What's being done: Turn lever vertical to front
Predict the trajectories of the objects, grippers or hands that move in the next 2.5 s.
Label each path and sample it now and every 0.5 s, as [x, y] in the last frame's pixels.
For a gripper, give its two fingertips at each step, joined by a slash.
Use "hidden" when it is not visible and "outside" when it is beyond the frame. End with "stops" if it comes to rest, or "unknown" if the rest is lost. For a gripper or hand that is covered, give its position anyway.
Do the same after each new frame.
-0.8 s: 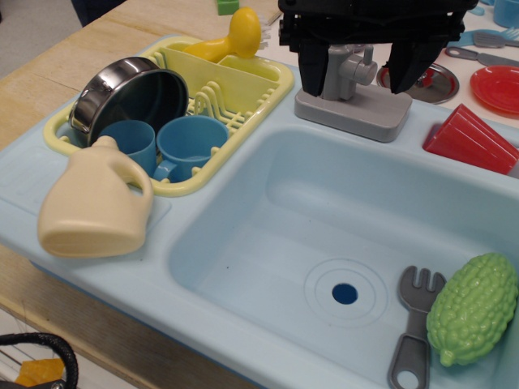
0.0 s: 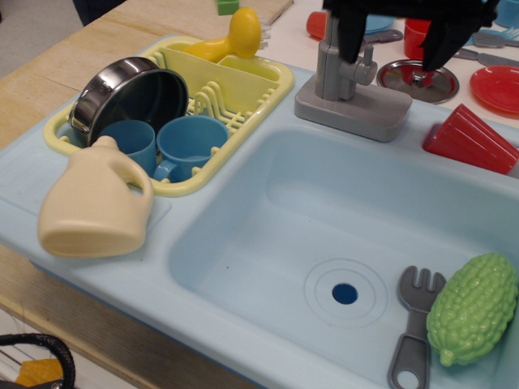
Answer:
black robot gripper: [349, 62]/[429, 70] [357, 60]/[434, 68] [356, 72]/[426, 77] [356, 75]/[408, 77] [355, 79]/[388, 79] [355, 82]/[372, 81]

